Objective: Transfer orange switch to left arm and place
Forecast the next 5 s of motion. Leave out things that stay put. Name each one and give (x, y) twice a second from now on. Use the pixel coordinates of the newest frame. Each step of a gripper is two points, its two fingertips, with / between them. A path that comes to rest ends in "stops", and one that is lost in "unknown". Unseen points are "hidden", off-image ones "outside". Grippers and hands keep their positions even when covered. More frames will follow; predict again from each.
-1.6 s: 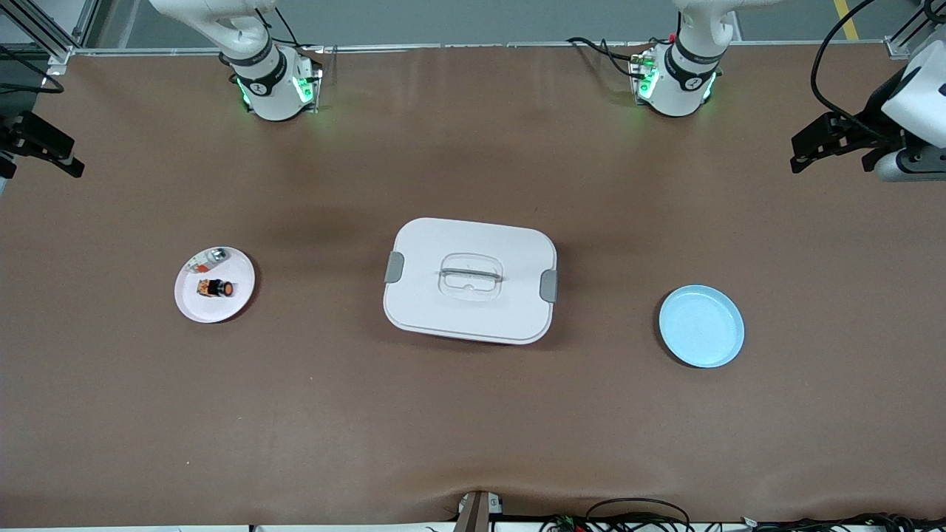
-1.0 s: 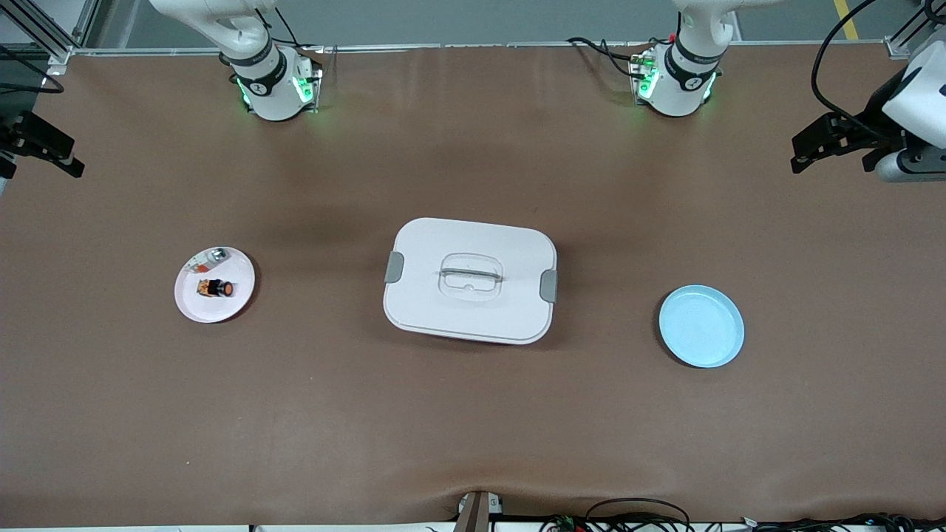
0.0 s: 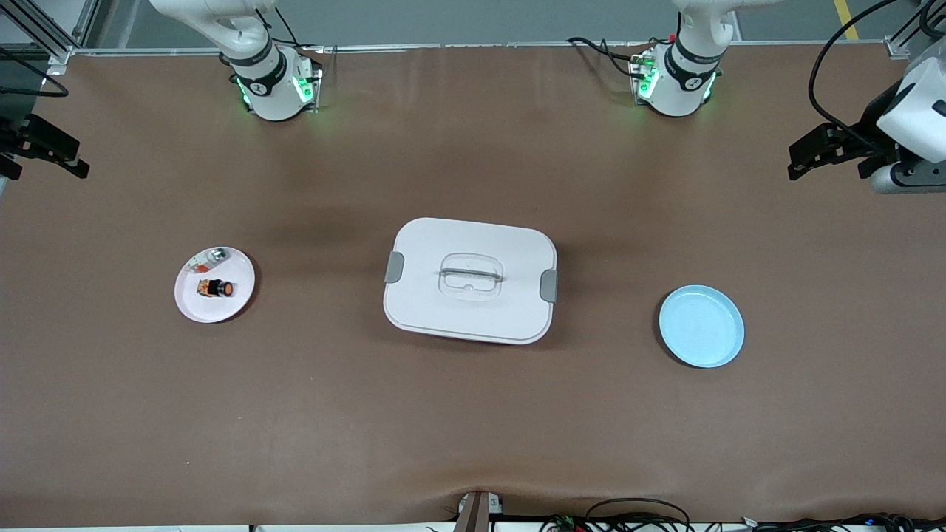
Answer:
orange and black switch: (216, 288) (216, 288) (216, 288) (216, 288) (216, 288) (216, 288) (216, 288) (216, 288) (216, 288) (213, 281) (209, 268)
robot's right gripper: (22, 174)/(85, 173) (36, 185)/(96, 185) (73, 231)/(126, 232) (104, 276)/(153, 278) (136, 287)/(179, 287) (163, 289)/(203, 289) (178, 293)/(217, 292) (192, 291)/(228, 292) (196, 286)/(232, 287) (203, 287)/(229, 287) (198, 284)/(225, 283)

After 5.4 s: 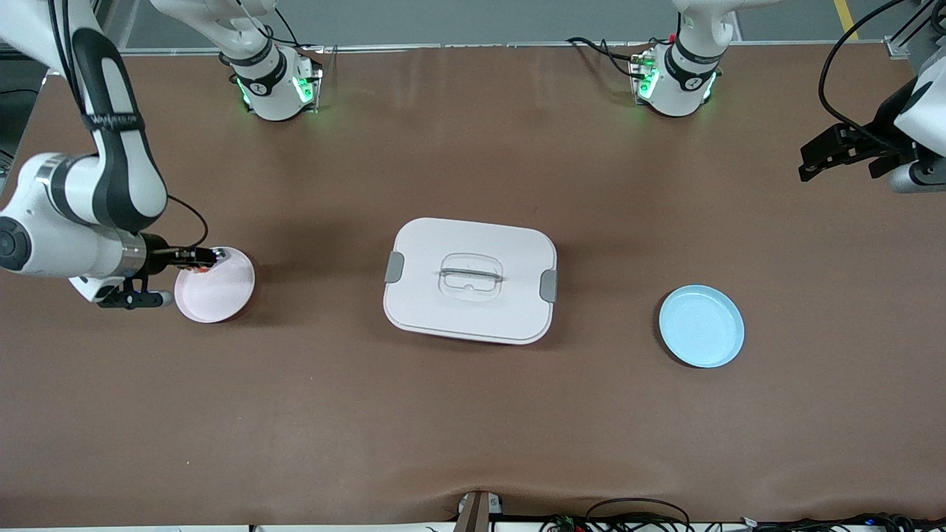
orange and black switch: (205, 257) (243, 217) (367, 173) (485, 152) (539, 137) (562, 129) (566, 129) stops
robot's left gripper: (804, 176)/(868, 173) (803, 176)/(867, 173) (779, 175)/(840, 176) (683, 156)/(740, 160) (622, 147)/(670, 158) (604, 130)/(646, 149) (601, 120)/(634, 143) (595, 125)/(622, 145) (576, 128)/(602, 145) (564, 135)/(587, 150) (561, 140)/(574, 148)
robot's right gripper: (183, 259)/(212, 258) (222, 210)/(253, 216) (350, 154)/(380, 171) (478, 129)/(502, 155) (546, 127)/(563, 158) (575, 121)/(588, 155) stops

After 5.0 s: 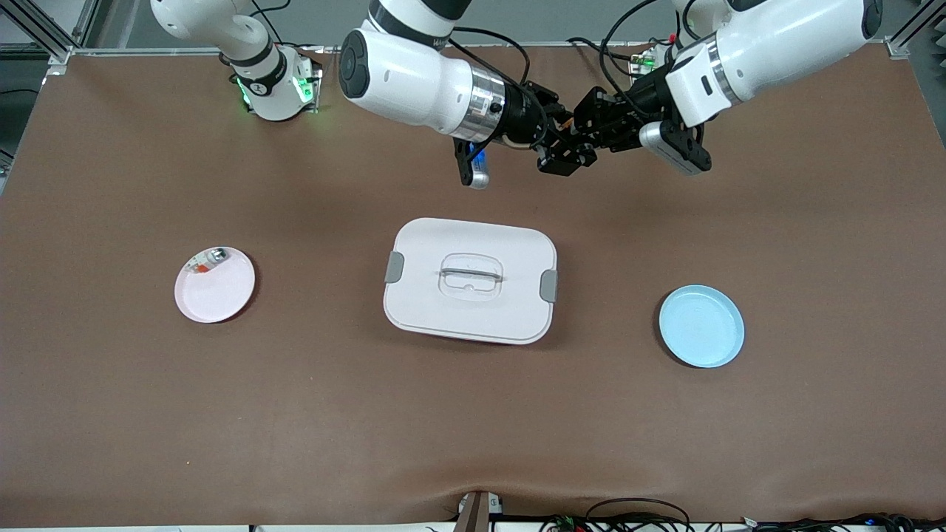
orange and black switch: (572, 129) (577, 137) (600, 171) (628, 201) (657, 231) (691, 263) (722, 295) (730, 313) (719, 317) (709, 319) (704, 320)
robot's left gripper: (561, 140)/(574, 148) (561, 143)/(574, 151) (579, 162)/(593, 168) (613, 187)/(630, 194) (650, 223)/(665, 233) (667, 253)/(678, 266) (703, 283)/(710, 298) (714, 304)/(718, 319) (713, 312)/(714, 327) (710, 316)/(710, 330) (705, 319)/(705, 332)
robot's right gripper: (581, 125)/(593, 159) (582, 127)/(594, 162) (578, 121)/(594, 167) (538, 132)/(558, 175) (443, 130)/(476, 163) (333, 149)/(376, 165) (216, 161)/(265, 166) (114, 188)/(168, 189) (56, 205)/(114, 203) (57, 207)/(116, 205) (48, 194)/(109, 191)

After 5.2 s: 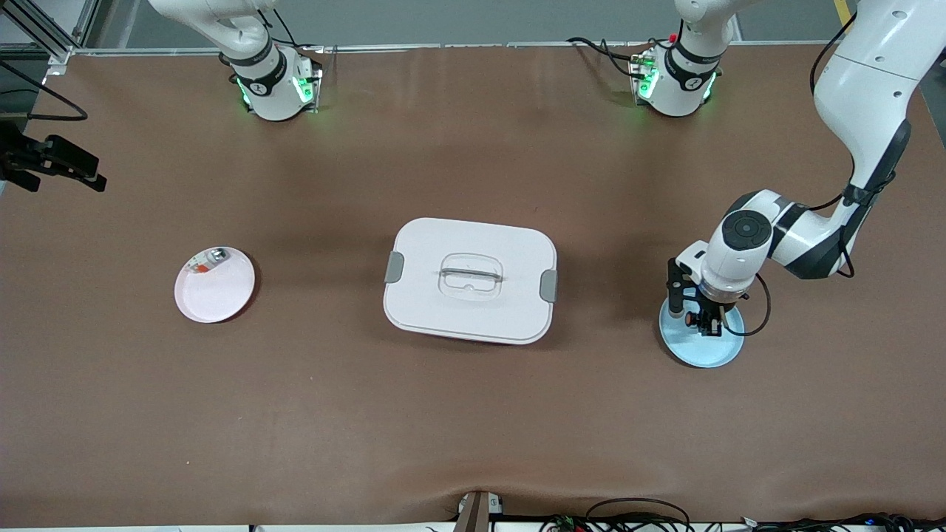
robot's left gripper: (703, 318)/(704, 331) (704, 319)/(705, 332) (709, 322)/(710, 335) (706, 321)/(708, 336) (704, 311)/(708, 346) (709, 307)/(720, 345) (715, 289)/(734, 330) (732, 278)/(760, 321) (742, 270)/(785, 307) (739, 266)/(794, 289) (729, 269)/(785, 278)
robot's right gripper: (40, 185)/(102, 186) (35, 182)/(97, 183) (39, 184)/(98, 186) (44, 171)/(102, 173) (44, 173)/(103, 174) (35, 172)/(95, 173) stops

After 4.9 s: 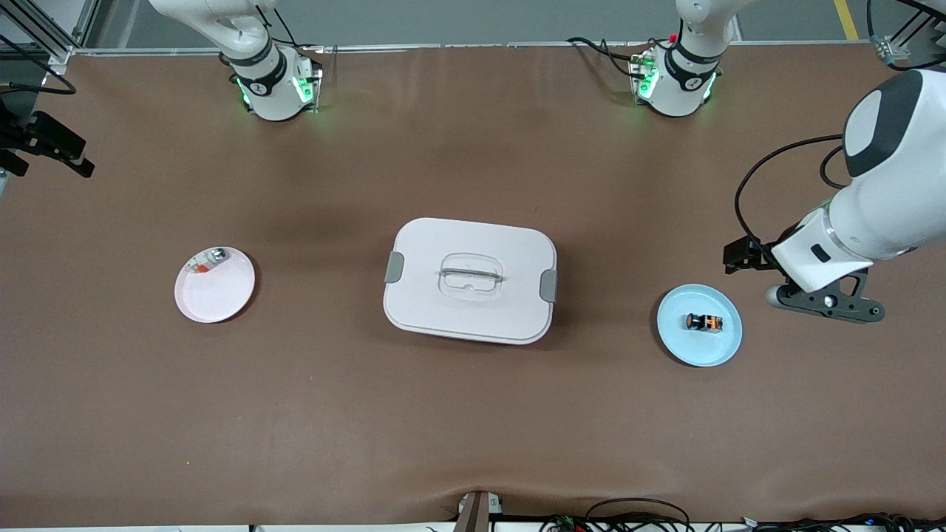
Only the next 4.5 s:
robot's left gripper: (730, 269)/(786, 280) (732, 274)/(788, 276) (730, 276)/(787, 276) (794, 225)/(855, 216) (832, 188)/(894, 178) (809, 151)/(873, 146) (801, 147)/(865, 146) (800, 147)/(864, 145) stops

